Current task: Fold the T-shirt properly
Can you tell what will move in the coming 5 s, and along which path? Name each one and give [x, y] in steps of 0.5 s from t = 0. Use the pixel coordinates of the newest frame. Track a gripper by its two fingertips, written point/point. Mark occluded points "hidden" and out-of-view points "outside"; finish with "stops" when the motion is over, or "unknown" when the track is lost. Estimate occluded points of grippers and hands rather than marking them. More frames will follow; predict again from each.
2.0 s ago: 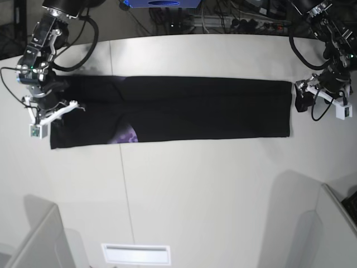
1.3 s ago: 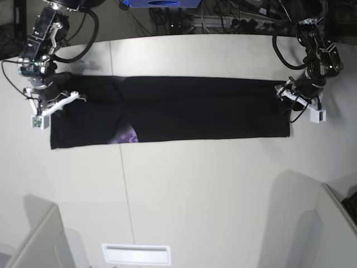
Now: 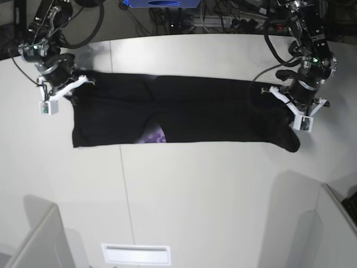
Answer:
black printed T-shirt: [180, 110] [165, 109] [160, 109] [160, 109] [159, 109] stops
robot's left gripper: [278, 123]/[276, 122] [221, 109]/[219, 108] [197, 108]/[195, 107] [192, 112]/[190, 112] [191, 113]/[188, 112] [188, 113]/[186, 112] [185, 109]/[183, 108] [183, 117]/[181, 116] [182, 117]/[180, 116] [182, 115]/[180, 114] [167, 110]/[144, 98]

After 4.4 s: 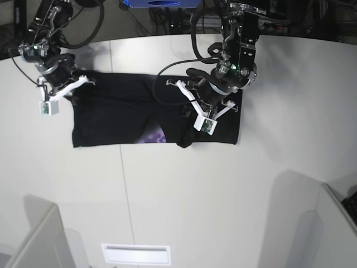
black printed T-shirt: [156, 109] [156, 109] [156, 109] [156, 109] [156, 109] [156, 109] [142, 111] [146, 114] [160, 116] [173, 116] [181, 116]
robot's left gripper: [182, 115]/[180, 114] [182, 111]/[159, 101] [158, 121]/[140, 111] [272, 107]/[272, 107] [289, 102]/[289, 102] [265, 102]/[265, 102] [243, 100]/[243, 100] [245, 104]/[244, 104] [227, 106]/[227, 106] [227, 108]/[227, 108] [217, 105]/[217, 105]
robot's right gripper: [80, 108]/[80, 108] [80, 108]/[80, 108] [77, 112]/[77, 112] [67, 125]/[51, 114] [89, 121]/[73, 114] [103, 118]/[88, 113] [83, 118]/[81, 118] [94, 131]/[92, 132] [119, 130]/[117, 131] [153, 128]/[151, 129] [173, 127]/[171, 128]

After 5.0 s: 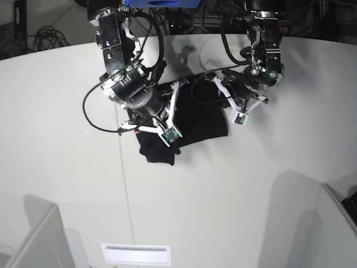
black printed T-shirt: [181, 116] [183, 117] [183, 116] [183, 115] [183, 115] [184, 114] [184, 114] [185, 114] [186, 113] stops
robot's left gripper: [217, 105]/[217, 105] [218, 106]/[218, 106] [221, 106]/[221, 105] [229, 106]/[229, 106] [235, 102]/[235, 102] [251, 95]/[251, 95] [286, 86]/[286, 86] [287, 85]/[287, 85] [290, 85]/[290, 85] [289, 89]/[289, 88] [253, 94]/[252, 94]
robot's right gripper: [173, 127]/[171, 128] [184, 131]/[182, 133] [201, 123]/[199, 125] [199, 121]/[198, 123] [195, 118]/[194, 120] [205, 114]/[204, 116] [208, 116]/[194, 127] [219, 117]/[204, 128] [252, 96]/[239, 110] [173, 137]/[173, 137] [80, 142]/[80, 142]

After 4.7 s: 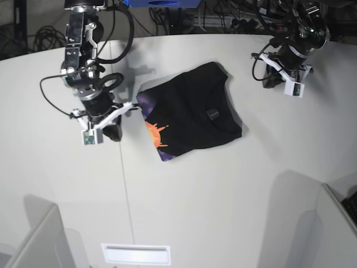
black printed T-shirt: [189, 112] [189, 112] [189, 112] [189, 112] [189, 112] [189, 112] [186, 112] [180, 109] [181, 107] [181, 102] [179, 99]
robot's left gripper: [265, 88]/[265, 88] [257, 106]/[239, 102] [242, 102]/[223, 104] [229, 108]/[211, 114] [228, 112]/[210, 119] [220, 109]/[203, 119] [210, 112]/[208, 114] [208, 114]/[205, 115] [209, 118]/[205, 117] [199, 121]/[197, 118] [186, 122]/[186, 119]
robot's right gripper: [122, 144]/[122, 144] [78, 139]/[78, 139] [77, 129]/[77, 129] [74, 127]/[74, 127] [73, 132]/[73, 132] [73, 135]/[73, 135] [49, 130]/[49, 130] [31, 122]/[31, 122] [36, 113]/[36, 113] [39, 108]/[39, 108] [46, 93]/[46, 93]

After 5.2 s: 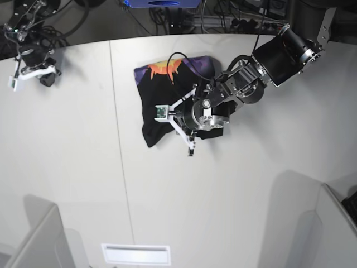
black printed T-shirt: [177, 99] [169, 93] [165, 91] [168, 99] stops
robot's left gripper: [178, 122]/[178, 118] [159, 116]/[159, 113] [158, 116]/[159, 113] [159, 152]/[164, 120] [161, 195]/[160, 159] [208, 175]/[208, 175] [237, 123]/[237, 123] [246, 79]/[246, 79] [247, 48]/[247, 48] [244, 11]/[244, 11] outside
robot's right gripper: [47, 88]/[47, 88] [48, 83]/[48, 83] [48, 84]/[48, 84] [49, 84]/[48, 84] [48, 86]/[48, 86] [42, 94]/[42, 94] [47, 83]/[47, 83] [64, 61]/[64, 61] [46, 67]/[46, 67] [52, 26]/[52, 26] outside

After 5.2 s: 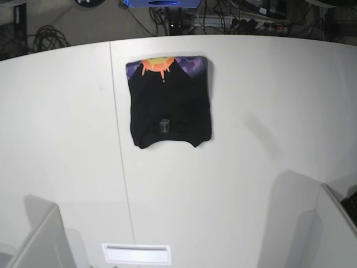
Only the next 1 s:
robot's left gripper: outside [228, 0]/[228, 0] [233, 12]/[233, 12]
robot's right gripper: outside outside [120, 5]/[120, 5]

